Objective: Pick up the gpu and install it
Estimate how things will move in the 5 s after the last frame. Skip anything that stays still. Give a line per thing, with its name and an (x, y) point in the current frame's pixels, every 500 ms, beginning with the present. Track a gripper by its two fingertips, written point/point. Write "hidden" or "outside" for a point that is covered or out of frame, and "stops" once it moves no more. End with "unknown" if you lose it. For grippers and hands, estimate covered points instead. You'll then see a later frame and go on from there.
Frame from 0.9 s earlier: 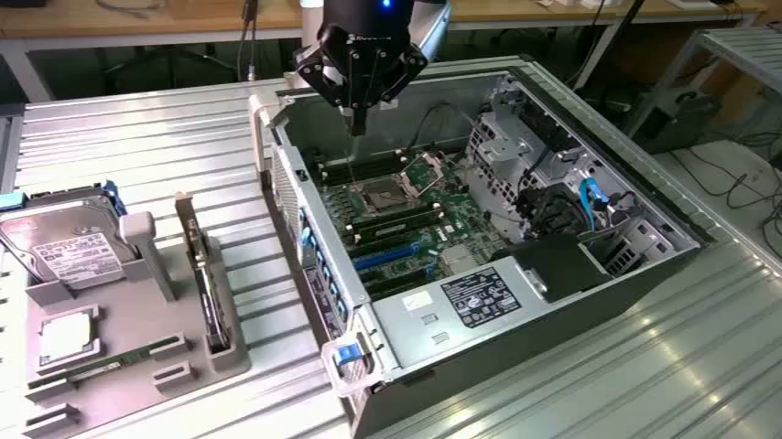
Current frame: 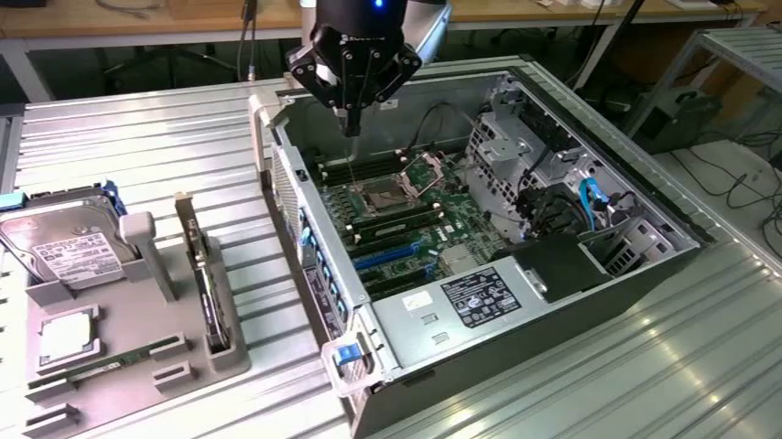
gripper: (350, 130)/(350, 130) (347, 131)/(347, 131) (343, 132)/(343, 132) (338, 133)/(337, 133) (335, 136)/(334, 136) (331, 138)/(330, 138) (325, 140)/(325, 140) (320, 143)/(319, 143) (317, 148)/(317, 148) (312, 151)/(312, 151) (307, 153)/(307, 153)

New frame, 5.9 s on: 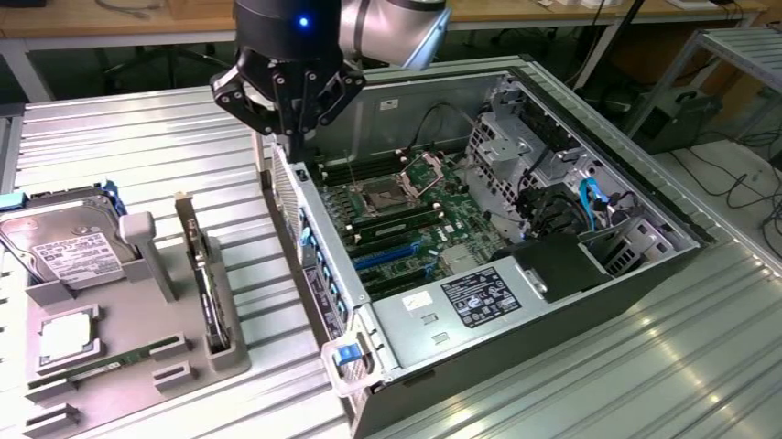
gripper: (296, 156)/(295, 156) (286, 158)/(285, 158) (275, 161)/(274, 162) (265, 165)/(264, 165) (254, 169)/(254, 169) (244, 173)/(244, 173) (235, 177)/(234, 177) (225, 180)/(225, 180) (216, 184)/(215, 184) (206, 187)/(205, 188) (194, 191)/(193, 192)

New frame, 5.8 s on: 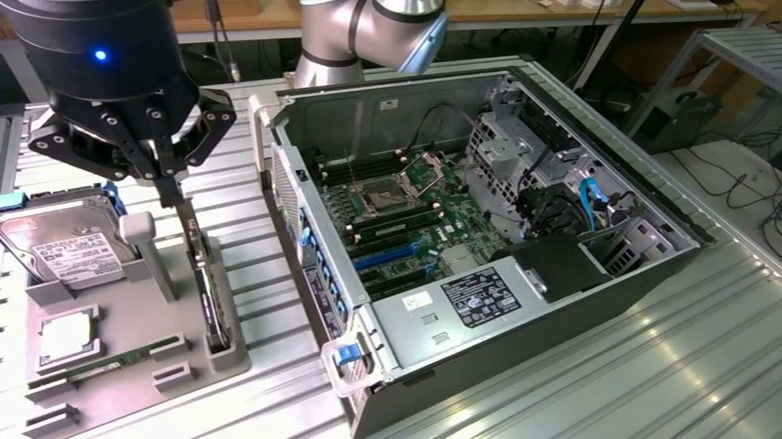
gripper: (174, 199)/(173, 199) (164, 202)/(164, 202) (164, 202)/(163, 202) (164, 202)/(163, 203) (165, 202)/(162, 203) (181, 199)/(145, 207) (195, 194)/(129, 209) (199, 199)/(129, 215) (201, 205)/(132, 222) (203, 213)/(136, 230) (205, 219)/(139, 236)

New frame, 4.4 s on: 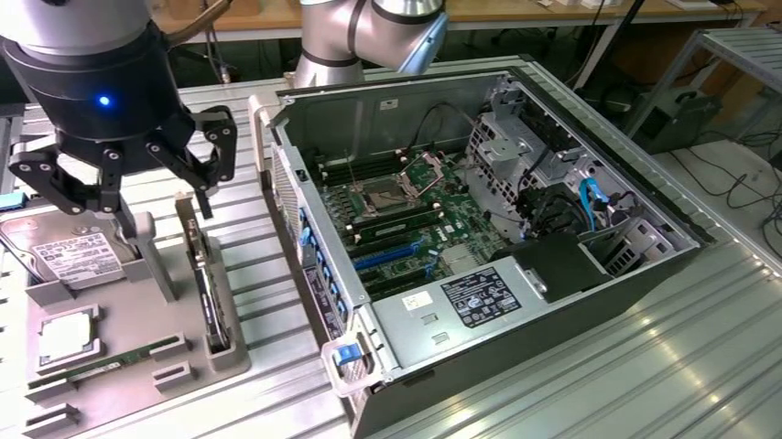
gripper: (203, 212)/(135, 229) (205, 217)/(138, 235) (207, 224)/(142, 241) (209, 230)/(145, 247) (211, 236)/(148, 252) (213, 243)/(152, 260) (215, 249)/(155, 266) (217, 254)/(158, 271) (218, 259)/(160, 276) (221, 264)/(165, 280) (224, 268)/(168, 284)

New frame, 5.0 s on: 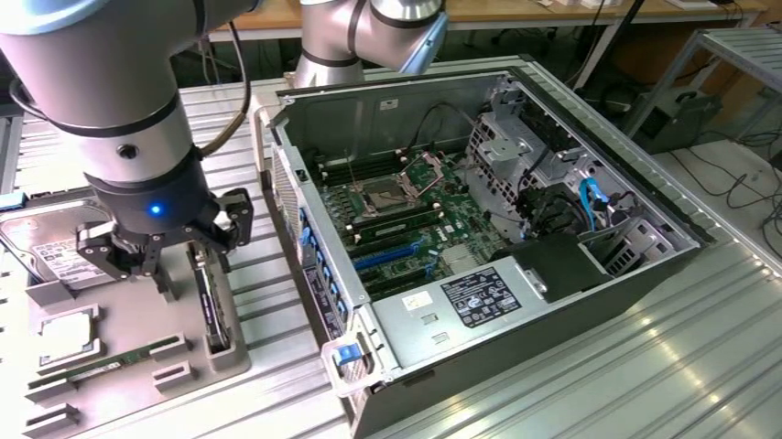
gripper: (224, 268)/(168, 284) (226, 272)/(172, 288) (227, 276)/(174, 293) (229, 280)/(176, 297) (230, 284)/(178, 301) (232, 289)/(181, 305) stops

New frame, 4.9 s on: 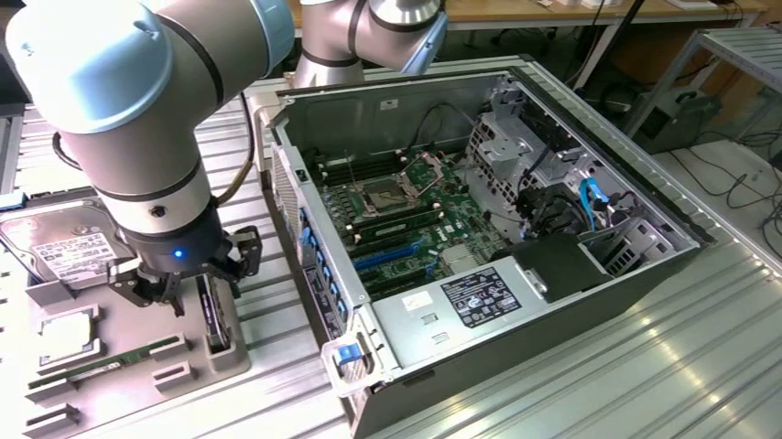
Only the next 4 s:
gripper: (234, 293)/(184, 308) (234, 293)/(184, 308) (233, 293)/(185, 308) (229, 296)/(192, 307) (230, 295)/(193, 307) (225, 298)/(201, 305) stops

